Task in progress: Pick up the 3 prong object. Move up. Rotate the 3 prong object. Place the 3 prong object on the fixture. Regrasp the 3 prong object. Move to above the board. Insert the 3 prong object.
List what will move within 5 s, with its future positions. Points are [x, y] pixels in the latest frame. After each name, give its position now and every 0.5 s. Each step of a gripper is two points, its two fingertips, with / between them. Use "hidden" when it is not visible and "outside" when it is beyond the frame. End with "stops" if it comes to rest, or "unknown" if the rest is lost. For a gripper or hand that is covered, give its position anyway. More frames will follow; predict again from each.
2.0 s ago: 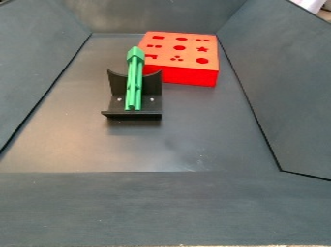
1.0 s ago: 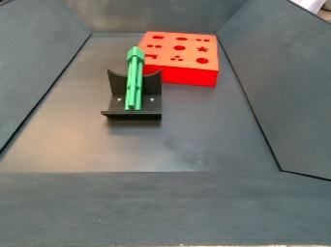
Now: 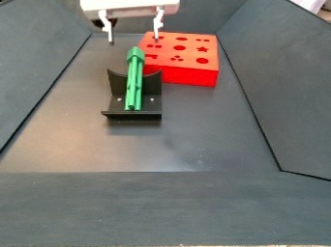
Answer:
green 3 prong object: [134, 78] [134, 78] [133, 73] [127, 50] [120, 26] [113, 1] hidden hidden hidden hidden hidden
gripper: [116, 43]/[155, 40] [118, 64]/[154, 61] [127, 68]/[143, 67] [121, 47]/[139, 46] [114, 18]/[134, 17] outside outside outside outside outside outside

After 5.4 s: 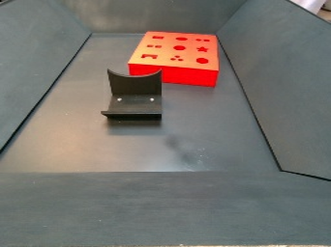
green 3 prong object: hidden hidden [166, 0] [164, 4] [165, 18] [167, 20] [173, 23] [179, 26] [178, 27] stops
gripper: outside outside outside outside [157, 0]/outside [158, 4]/[172, 3] [163, 13]/[177, 10] [171, 14]/[183, 11] [168, 14]/[179, 10] stops

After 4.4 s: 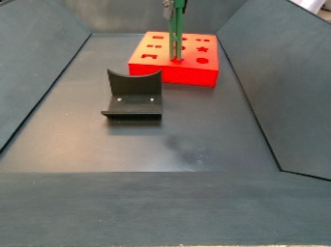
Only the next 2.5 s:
green 3 prong object: [176, 28] [177, 28] [177, 29] [177, 30] [179, 36] [181, 47]
gripper: [168, 16]/[179, 12] [169, 16]/[179, 11] [169, 17]/[179, 12] [169, 18]/[178, 13] [172, 23]/[180, 19] [174, 36]/[181, 31]

